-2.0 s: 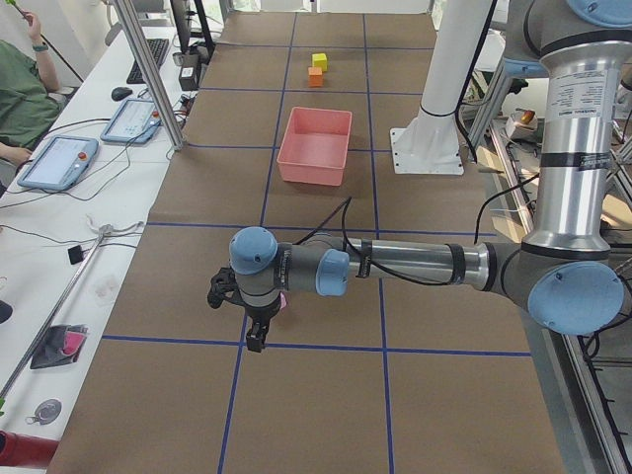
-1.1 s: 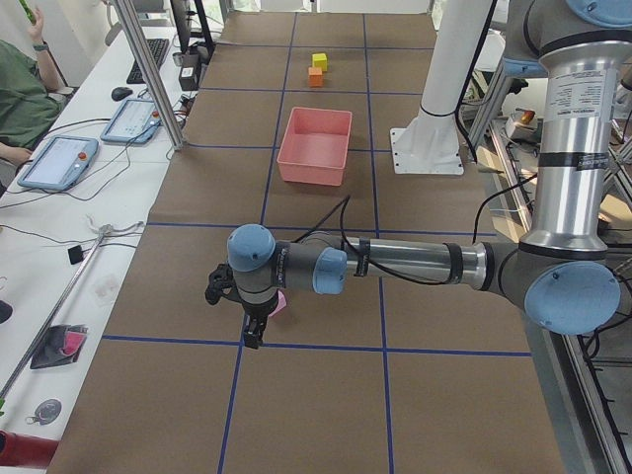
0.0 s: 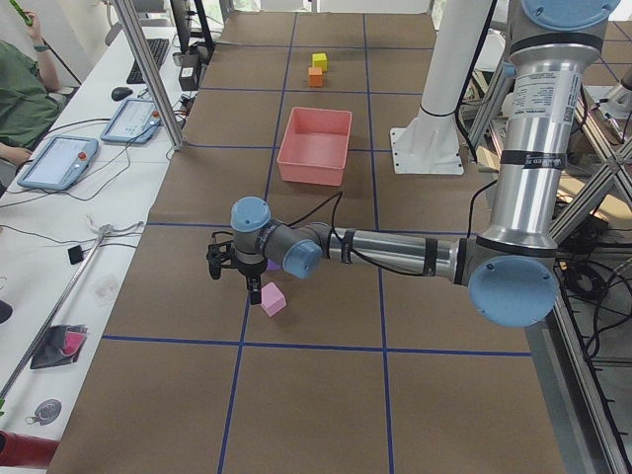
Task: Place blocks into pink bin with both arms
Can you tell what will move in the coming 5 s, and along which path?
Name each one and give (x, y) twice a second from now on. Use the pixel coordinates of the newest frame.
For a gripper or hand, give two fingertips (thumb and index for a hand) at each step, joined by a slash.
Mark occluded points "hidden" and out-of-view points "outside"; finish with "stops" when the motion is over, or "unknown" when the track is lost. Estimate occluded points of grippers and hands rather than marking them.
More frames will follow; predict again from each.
pink block: (274, 299) (274, 299) (272, 300) (270, 300) (269, 300) (267, 291) (266, 275) (266, 213) (268, 162) (278, 143) (280, 142)
human hand on the right: (25, 19)/(28, 13) (22, 19)/(21, 12) (23, 19)/(24, 13) (25, 20)/(27, 14) (27, 23)/(26, 16) (32, 24)/(31, 17) (36, 26)/(36, 18) (33, 26)/(33, 18) (30, 26)/(30, 18) stops
robot's left gripper: (255, 301)/(252, 273) (262, 308)/(254, 282) (266, 310)/(256, 286) (272, 309)/(261, 285) (279, 309)/(270, 287) (281, 308)/(275, 293) (273, 285)/(267, 271) (262, 217)/(256, 204) (279, 164)/(272, 153) (287, 149)/(280, 138) (292, 149)/(284, 138)
robot's right gripper: (310, 1)/outside (310, 2)/outside (310, 2)/outside (310, 2)/outside (310, 2)/outside (310, 2)/outside (312, 3)/outside (312, 5)/outside (314, 26)/(313, 19) (320, 50)/(319, 42) (323, 58)/(321, 49)

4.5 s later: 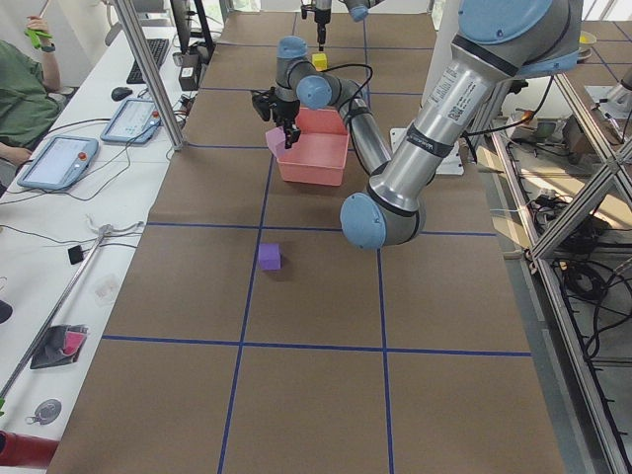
pink block: (278, 141) (280, 142) (282, 143) (284, 141) (287, 138) (308, 127) (321, 122) (320, 126) (320, 130) stops
yellow block: (319, 62) (319, 62) (319, 62) (319, 62) (319, 62) (314, 49) (309, 38) (306, 37) (303, 36) (305, 45) (310, 58)
human hand on the right: (29, 26)/(29, 18) (27, 28)/(27, 20) (25, 30)/(25, 22) (27, 30)/(26, 22) (30, 28)/(29, 20) (33, 26)/(36, 18) (42, 26)/(46, 19) (44, 25)/(49, 18) (46, 23)/(51, 16) (42, 22)/(47, 16) (37, 22)/(41, 15)
robot's left gripper: (288, 149)/(281, 138) (292, 149)/(284, 139) (292, 151)/(285, 141) (292, 151)/(285, 141) (295, 148)/(287, 137) (318, 132)/(311, 123) (332, 125)/(322, 111) (321, 122)/(314, 105) (292, 155)/(293, 138) (268, 199)/(273, 180) (264, 232)/(269, 211)
robot's right gripper: (321, 51)/(320, 43) (323, 58)/(321, 49) (320, 63)/(317, 54) (321, 67)/(318, 57) (320, 66)/(318, 59) (315, 53)/(314, 48) (309, 38)/(309, 35) (305, 30)/(305, 28) (303, 34)/(304, 32) (301, 49)/(302, 45) (308, 64)/(309, 59)

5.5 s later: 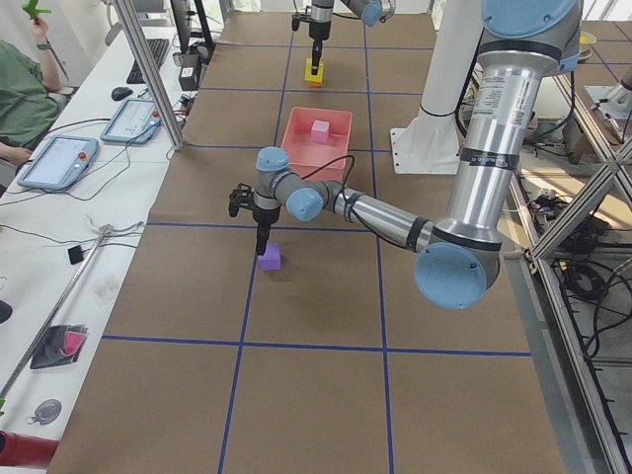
purple block: (270, 257) (270, 257) (270, 257) (270, 250) (270, 238) (270, 226) (270, 206) (271, 180) (293, 156) (316, 131) (326, 124)
yellow block: (314, 70) (316, 74) (317, 78) (320, 84) (322, 93) (325, 102) (318, 126) (307, 158) stops
robot's left gripper: (260, 254)/(264, 233) (259, 261)/(261, 240) (264, 262)/(265, 241) (268, 270)/(269, 249) (271, 261)/(272, 247) (272, 240)/(271, 226) (272, 222)/(271, 207) (271, 192)/(269, 177) (300, 145)/(295, 132) (325, 134)/(319, 123) (330, 134)/(324, 123)
robot's right gripper: (314, 76)/(314, 70) (317, 81)/(317, 75) (318, 84)/(318, 78) (318, 86)/(319, 80) (320, 90)/(320, 83) (324, 104)/(324, 97) (320, 132)/(321, 124) (314, 127)/(318, 116) (303, 87)/(306, 75) (300, 66)/(298, 53) (300, 63)/(299, 50)

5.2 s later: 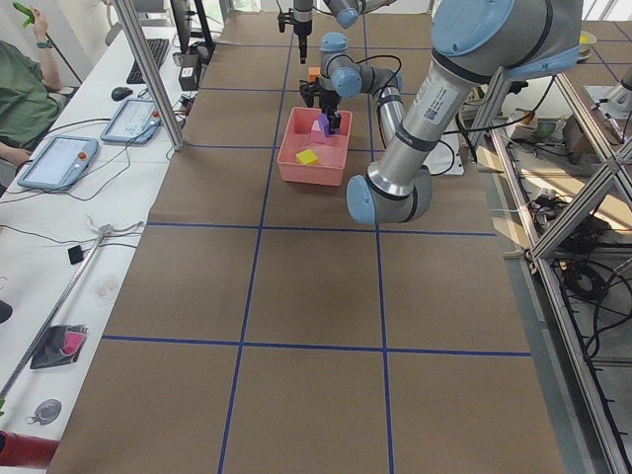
purple block: (327, 124) (332, 139) (337, 152) stops
orange block: (315, 76) (315, 76) (315, 76) (315, 76) (315, 76) (313, 74) (312, 72) hidden hidden hidden (319, 109)
human hand on the right: (31, 18)/(32, 10) (29, 18)/(29, 10) (28, 18)/(27, 11) (32, 20)/(31, 12) (36, 23)/(35, 14) (40, 22)/(39, 14) (43, 22)/(44, 14) stops
robot's left gripper: (331, 134)/(325, 124) (333, 135)/(324, 120) (332, 135)/(324, 120) (332, 136)/(324, 121) (332, 136)/(324, 121) (332, 136)/(324, 121) (327, 131)/(319, 115) (305, 148)/(303, 131) (276, 193)/(283, 176) (266, 232)/(276, 212) (265, 240)/(275, 219)
robot's right gripper: (303, 63)/(302, 51) (306, 66)/(305, 53) (309, 68)/(307, 55) (314, 74)/(311, 62) (316, 78)/(312, 65) (318, 82)/(314, 69) (314, 77)/(311, 68) (304, 63)/(302, 55) (299, 72)/(299, 66) (313, 97)/(313, 90) (322, 109)/(322, 99)

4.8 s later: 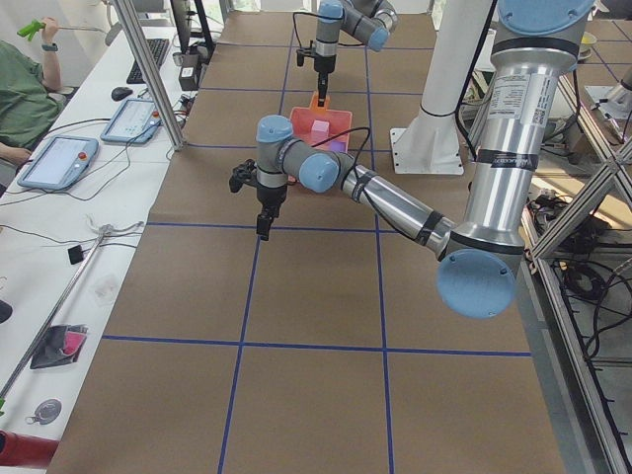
orange block: (320, 103) (319, 120) (317, 137) (316, 153) stops
robot's left gripper: (265, 239)/(275, 218) (268, 246)/(277, 224) (267, 251)/(276, 230) (262, 260)/(271, 236) (262, 298)/(277, 271) (274, 328)/(289, 298) (290, 345)/(300, 311) (298, 348)/(307, 313) (275, 340)/(286, 306) stops
robot's right gripper: (320, 107)/(320, 99) (321, 107)/(321, 95) (316, 66)/(315, 53) (312, 26)/(307, 13) (302, 7)/outside (308, 5)/outside stops

